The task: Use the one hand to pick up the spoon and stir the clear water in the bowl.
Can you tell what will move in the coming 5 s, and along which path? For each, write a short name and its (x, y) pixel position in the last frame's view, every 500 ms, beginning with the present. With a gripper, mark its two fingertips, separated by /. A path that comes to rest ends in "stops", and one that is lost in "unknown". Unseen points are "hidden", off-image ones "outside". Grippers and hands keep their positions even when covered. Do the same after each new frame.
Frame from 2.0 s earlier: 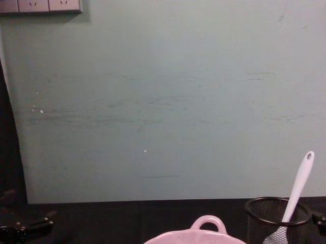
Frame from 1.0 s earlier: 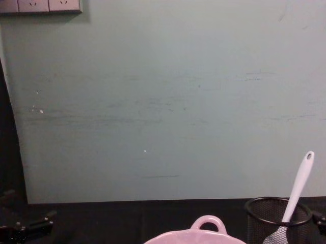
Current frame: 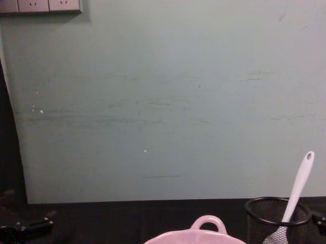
white silicone spatula: (287, 218) (287, 218) (287, 218) (287, 218) (287, 218) (287, 218) (287, 216) (284, 193) (279, 159) (275, 142) (274, 130)
robot's right gripper: (317, 217)/outside (317, 217)/outside (318, 217)/outside outside (304, 159)/outside (291, 151)/(305, 169) (296, 157)/(301, 164) (294, 140)/(298, 142) (272, 84)/(276, 84) (270, 83)/(274, 83) (273, 70)/(277, 70)

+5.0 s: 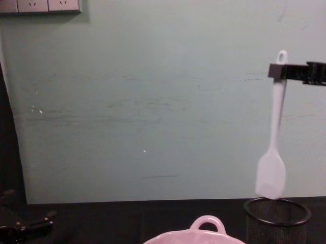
white silicone spatula: (274, 130) (200, 154) (188, 177) (176, 200) (200, 204) (192, 208) (191, 207) (190, 204) (181, 205) (172, 205) (188, 203)
robot's right gripper: (273, 70)/(277, 70) (197, 92)/(201, 92) (173, 138)/(177, 137) (165, 146)/(169, 146) (202, 144)/(206, 143) (189, 150)/(194, 149) (163, 149)/(167, 148) (199, 143)/(203, 142) (206, 148)/(211, 147) (173, 147)/(178, 146) (185, 145)/(190, 144)

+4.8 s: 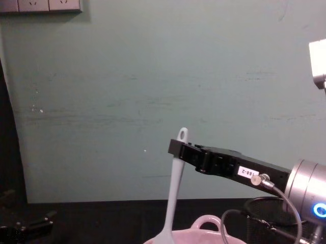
white silicone spatula: (171, 206) (213, 199) (203, 210) (172, 210) (188, 206) (207, 204) (199, 207) (175, 208) (195, 200) (209, 205) (177, 212)
robot's right gripper: (172, 145)/(177, 145) (210, 142)/(214, 141) (202, 152)/(206, 150) (160, 153)/(165, 151) (177, 148)/(181, 148) (215, 142)/(219, 140) (190, 150)/(195, 148) (162, 145)/(167, 144) (190, 142)/(194, 142) (209, 145)/(213, 144) (166, 155)/(171, 153)

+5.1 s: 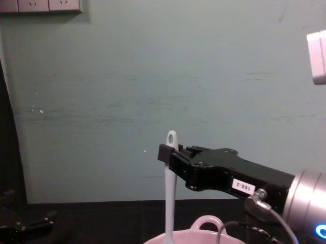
white silicone spatula: (170, 213) (185, 206) (215, 204) (212, 203) (202, 202) (202, 198) (207, 206) (170, 215) (191, 180) (213, 145) (245, 127)
robot's right gripper: (162, 151)/(168, 149) (178, 147)/(183, 146) (215, 142)/(220, 141) (180, 155)/(186, 153) (157, 151)/(162, 150) (197, 141)/(202, 141) (201, 146)/(206, 145) (162, 152)/(167, 150) (167, 130)/(172, 129) (193, 83)/(198, 82) (239, 57)/(243, 57)

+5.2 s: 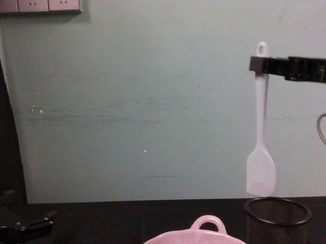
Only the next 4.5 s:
white silicone spatula: (261, 125) (277, 152) (280, 179) (279, 197) (279, 206) (282, 212) stops
robot's right gripper: (253, 63)/(257, 62) (277, 92)/(281, 92) (283, 120)/(287, 121) (283, 137)/(287, 138) (284, 147)/(287, 149) (282, 157)/(294, 164) (283, 161)/(305, 171) (311, 174)/outside outside (325, 209)/outside

